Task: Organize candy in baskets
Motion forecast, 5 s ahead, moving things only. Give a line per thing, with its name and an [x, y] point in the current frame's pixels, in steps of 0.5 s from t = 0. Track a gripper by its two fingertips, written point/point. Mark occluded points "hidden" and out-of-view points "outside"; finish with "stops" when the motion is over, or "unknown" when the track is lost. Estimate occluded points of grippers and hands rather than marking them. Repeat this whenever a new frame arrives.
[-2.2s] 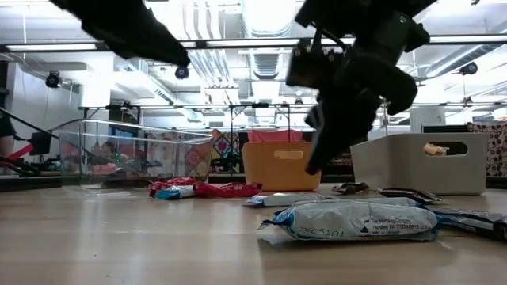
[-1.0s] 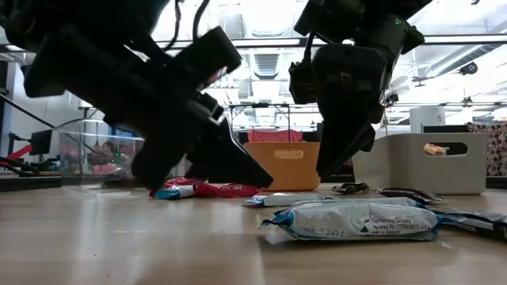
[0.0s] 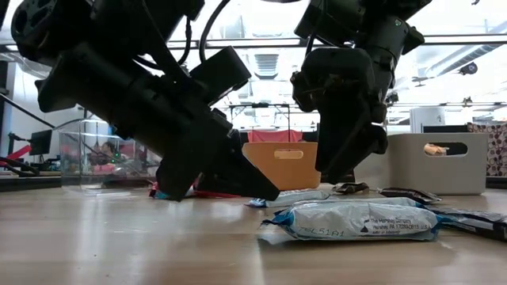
white and blue candy bar: [290, 198] [290, 198] [288, 197] [287, 195] [286, 183] [280, 136] [278, 106] [290, 133] [297, 140] hidden hidden
robot's left gripper: [270, 202]/[270, 202] [264, 210]/[264, 210] [262, 212]/[262, 212] [261, 213]/[261, 213] [263, 194]/[263, 194] [256, 143]/[256, 143] [230, 73]/[230, 73] [205, 56]/[205, 56] [198, 59]/[198, 59] [202, 74]/[201, 73] [221, 137]/[223, 140]
robot's right gripper: [320, 169]/[330, 180] [315, 170]/[328, 181] [299, 188]/[313, 199] [295, 185]/[299, 190] [293, 171]/[294, 171] [287, 118]/[287, 119] [290, 90]/[291, 90] [294, 129]/[295, 129] [293, 131]/[295, 130] [292, 124]/[294, 124] [295, 54]/[296, 56]

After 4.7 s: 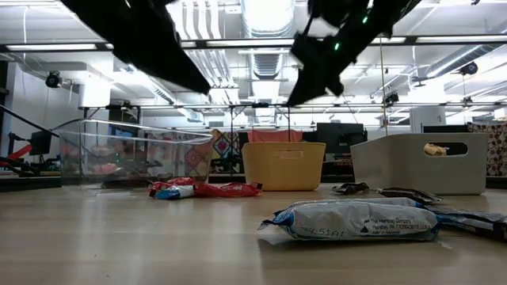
red candy bar: [227, 190] [227, 190] [227, 190] [227, 190] [232, 189] [256, 105] [254, 18] hidden hidden hidden hidden
robot's left gripper: [207, 92]/[207, 91] [223, 160]/[226, 168] [223, 166]/[226, 177] [224, 184]/[227, 193] [230, 188]/[230, 190] [248, 109]/[248, 109] outside outside outside outside outside
robot's right gripper: [290, 103]/[291, 104] [306, 32]/[306, 34] [322, 8]/[322, 12] [332, 1]/[332, 5] [337, 10]/[336, 14] [334, 25]/[333, 29] outside outside outside outside outside

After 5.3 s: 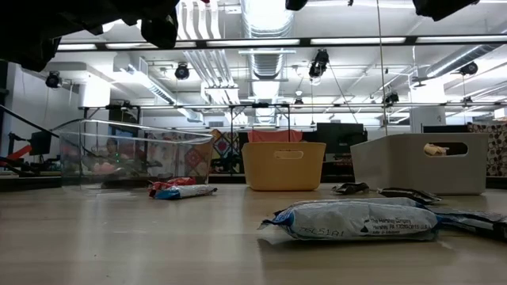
red candy bar: [206, 0] [207, 0] [261, 30] [359, 100] hidden hidden hidden hidden hidden hidden hidden
robot's left gripper: outside outside [220, 11]/outside [220, 33]/[220, 20] [220, 33]/[220, 20] [226, 29]/[226, 16] [214, 66]/[214, 60] [1, 65]/outside outside outside outside
robot's right gripper: outside outside outside [355, 92]/[355, 92] [379, 115]/[379, 115] [374, 116]/[383, 114] [365, 108]/[376, 106] [365, 107]/[376, 106] [362, 106]/[372, 105] stops

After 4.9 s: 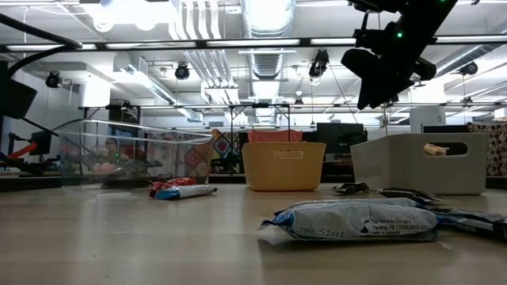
dark brown candy bar: hidden hidden hidden hidden [139, 74] [150, 124] [153, 143] [148, 164] [143, 178] stops
robot's left gripper: outside outside outside [110, 24]/[110, 24] [152, 81]/[152, 81] [157, 129]/[157, 129] [157, 152]/[158, 152] [157, 153]/[159, 154] [172, 120]/[174, 119] [185, 39]/[186, 34] [182, 16]/[181, 9]
robot's right gripper: [361, 106]/[371, 105] [361, 106]/[370, 105] [361, 107]/[371, 106] [361, 107]/[371, 106] [361, 106]/[370, 105] [361, 106]/[369, 105] [363, 110]/[371, 109] [361, 108]/[371, 107] [355, 92]/[362, 94] [347, 35]/[348, 46] [361, 65]/[353, 75]

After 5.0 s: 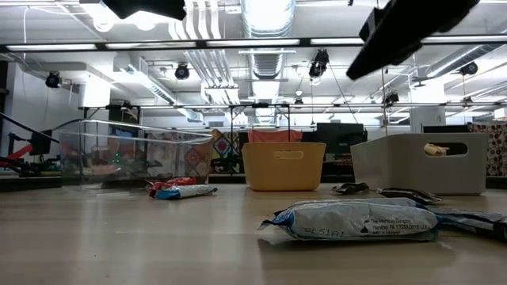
white and blue candy bar: [358, 208] [358, 208] hidden hidden [326, 203] [323, 184] [319, 204] [318, 207] [317, 206] [309, 199] [304, 203]
white and blue candy bar: [354, 221] [354, 221] [353, 218] [351, 212] [379, 227] stops
robot's left gripper: [182, 16]/[181, 9] [188, 24]/[187, 17] stops
robot's right gripper: [361, 65]/[353, 75] [386, 129]/[359, 131] [363, 177]/[344, 168] [373, 226]/[354, 210] [360, 221]/[354, 217] [339, 169]/[336, 168] [315, 111]/[315, 111] [328, 176]/[311, 170] [331, 213]/[311, 203] [319, 208]/[315, 207] [315, 206]/[315, 206]

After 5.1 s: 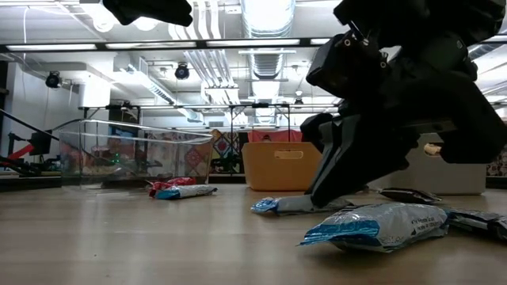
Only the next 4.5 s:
white and blue candy bar: [303, 204] [298, 204] [294, 204] [292, 203] [292, 203] [292, 203] [295, 196] [299, 193] [298, 188] [295, 182]
robot's left gripper: [188, 22]/[188, 15] [188, 24]/[187, 17] [197, 56]/[196, 52] [249, 113]/[249, 113] [263, 167]/[263, 167] [255, 183]/[255, 183] [253, 208]/[253, 208] [252, 221]/[252, 221] [252, 224]/[252, 224] [250, 205]/[250, 205]
robot's right gripper: [313, 203]/[313, 203] [290, 149]/[290, 149] [284, 137]/[284, 137] [318, 160]/[318, 160] [324, 164]/[324, 164] [324, 168]/[319, 167] [326, 176]/[312, 174] [325, 212]/[311, 202] [313, 209]/[304, 203] [309, 201]/[305, 198]

